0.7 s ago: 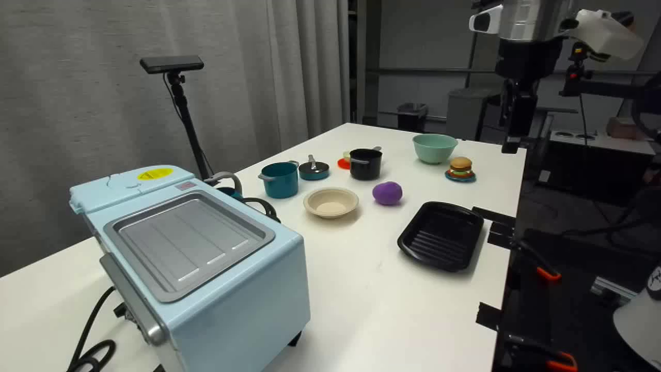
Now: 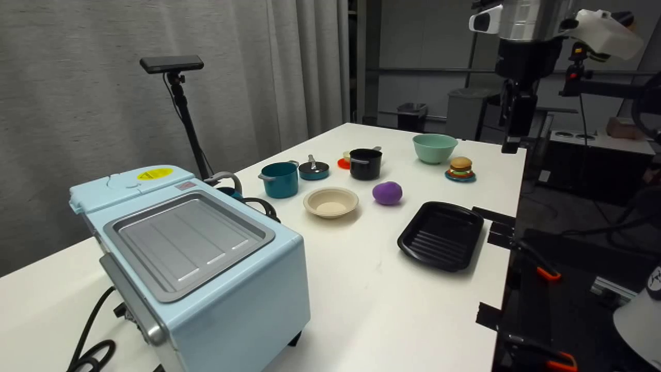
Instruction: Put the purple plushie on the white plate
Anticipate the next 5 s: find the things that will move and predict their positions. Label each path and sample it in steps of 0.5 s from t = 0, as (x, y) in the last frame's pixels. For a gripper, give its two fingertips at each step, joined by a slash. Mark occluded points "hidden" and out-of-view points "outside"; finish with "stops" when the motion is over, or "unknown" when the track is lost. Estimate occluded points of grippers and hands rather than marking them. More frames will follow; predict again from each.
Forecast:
purple plushie: (387, 193) (387, 193) (387, 193) (387, 193) (387, 193) (387, 193) (387, 193) (387, 193) (387, 193) (390, 193) (386, 176)
gripper: (504, 124)/(507, 149) (504, 124)/(507, 149) (496, 126)/(498, 149) (457, 133)/(455, 151) (429, 140)/(425, 155) (429, 142)/(424, 157) (415, 148)/(409, 163) (386, 169)/(379, 185) (383, 181)/(377, 198) (385, 188)/(382, 198) (383, 175)/(382, 179)

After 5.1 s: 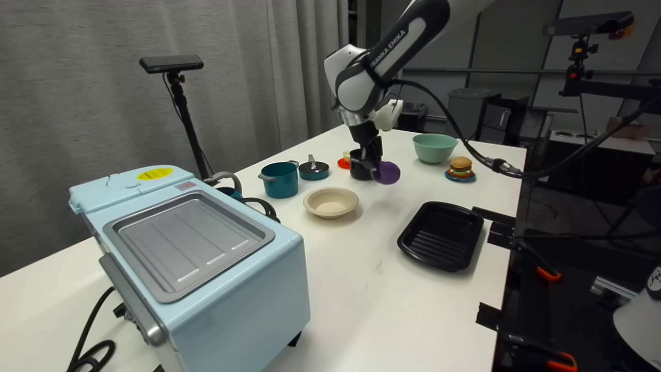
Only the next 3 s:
purple plushie: (385, 173) (348, 160) (329, 174) (328, 188) (330, 202) stops
gripper: (381, 171)/(380, 174) (345, 156)/(342, 158) (324, 168)/(320, 171) (326, 189)/(322, 192) (330, 194)/(320, 203) (335, 178)/(317, 192) (348, 163)/(328, 176)

